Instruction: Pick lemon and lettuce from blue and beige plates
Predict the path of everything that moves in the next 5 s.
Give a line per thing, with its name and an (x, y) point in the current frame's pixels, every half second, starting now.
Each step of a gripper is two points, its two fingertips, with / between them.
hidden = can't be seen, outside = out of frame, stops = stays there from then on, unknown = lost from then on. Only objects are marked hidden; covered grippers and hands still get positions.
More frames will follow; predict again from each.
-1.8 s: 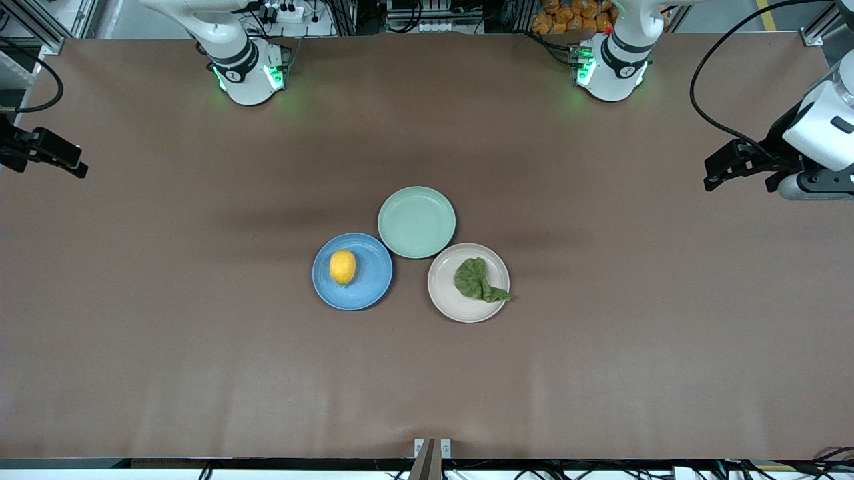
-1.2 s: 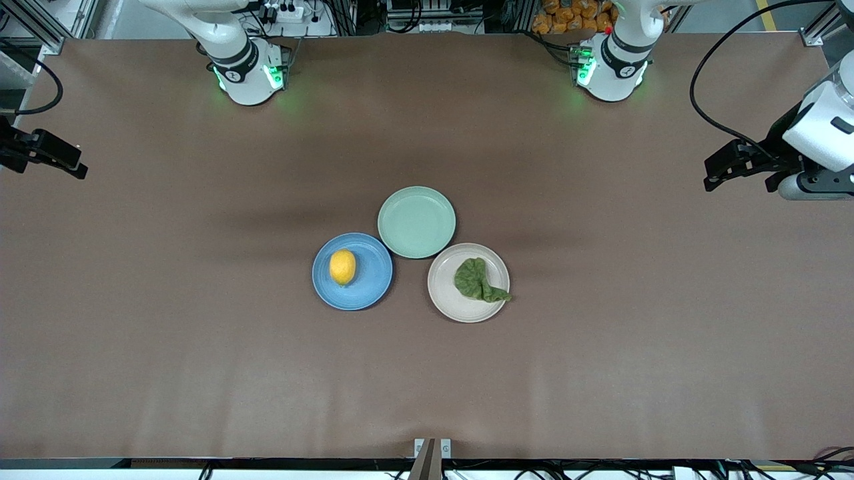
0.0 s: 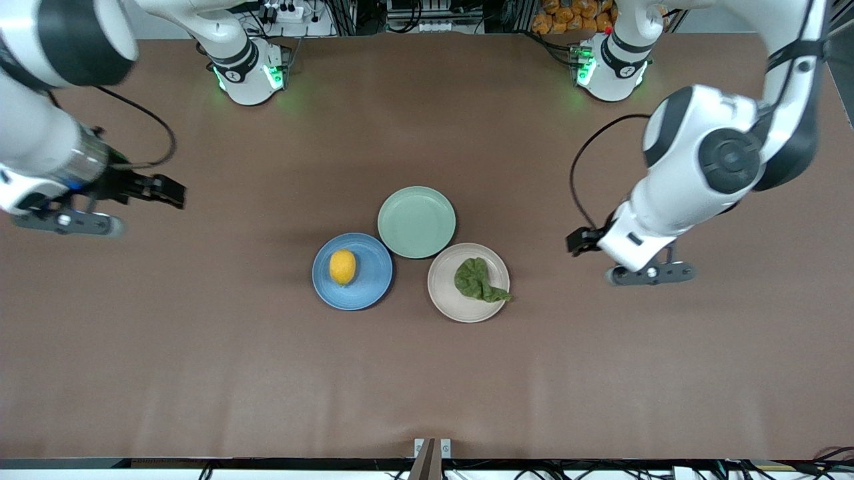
yellow lemon: (343, 267) (343, 267) (343, 267) (343, 267) (343, 270) (343, 271) (344, 271) (337, 272) (298, 272) (245, 271) (203, 262)
green lettuce leaf: (478, 281) (478, 281) (478, 281) (478, 281) (478, 281) (478, 281) (478, 281) (480, 280) (490, 276) (515, 273) (561, 271)
robot's left gripper: (576, 253)/(622, 250) (518, 279)/(558, 269) (493, 301)/(528, 288) (487, 320)/(519, 304) (467, 310)/(497, 293) (465, 299)/(494, 282) (465, 296)/(491, 281) (476, 291)/(482, 288) (485, 285)/(486, 284) (518, 287)/(520, 286) (564, 286)/(565, 285)
robot's right gripper: (130, 199)/(181, 203) (227, 226)/(272, 232) (297, 251)/(335, 258) (327, 256)/(361, 262) (327, 258)/(361, 264) (326, 263)/(360, 269) (331, 266)/(358, 271) (330, 269)/(352, 273) (298, 267)/(322, 273) (228, 270)/(254, 274) (190, 258)/(216, 260)

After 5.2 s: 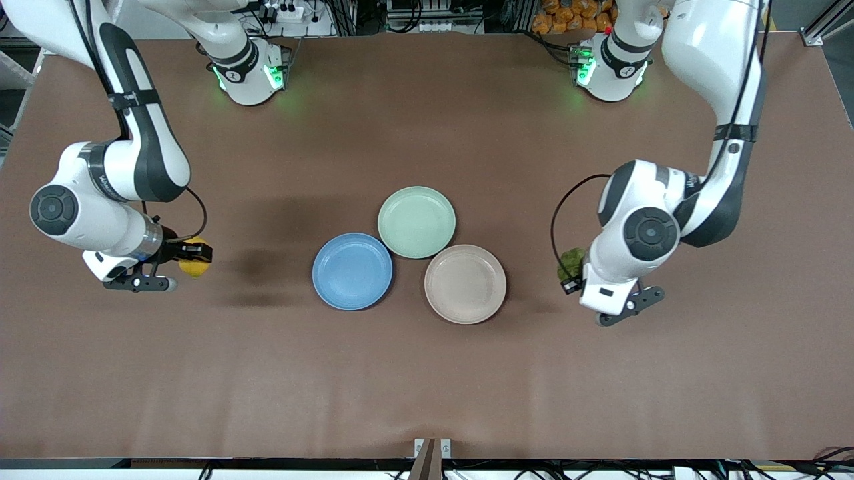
green lettuce leaf: (578, 271) (606, 268) (632, 278) (631, 285) (630, 291) (629, 298) stops
robot's left gripper: (580, 284)/(582, 283) (609, 281)/(610, 280) (635, 289)/(636, 288) (629, 296)/(636, 294) (620, 291)/(652, 281) (645, 260)/(682, 246) (654, 234)/(692, 223) (685, 225)/(733, 221) (712, 181)/(768, 187) (711, 170)/(767, 177) (712, 168)/(767, 175)
robot's right gripper: (183, 258)/(209, 259) (183, 254)/(206, 254) (191, 259)/(213, 260) (187, 262)/(214, 264) (158, 264)/(194, 266) (128, 239)/(169, 240) (86, 205)/(133, 206) (45, 165)/(98, 165) (19, 150)/(76, 151) (5, 155)/(64, 156) (13, 148)/(71, 149)

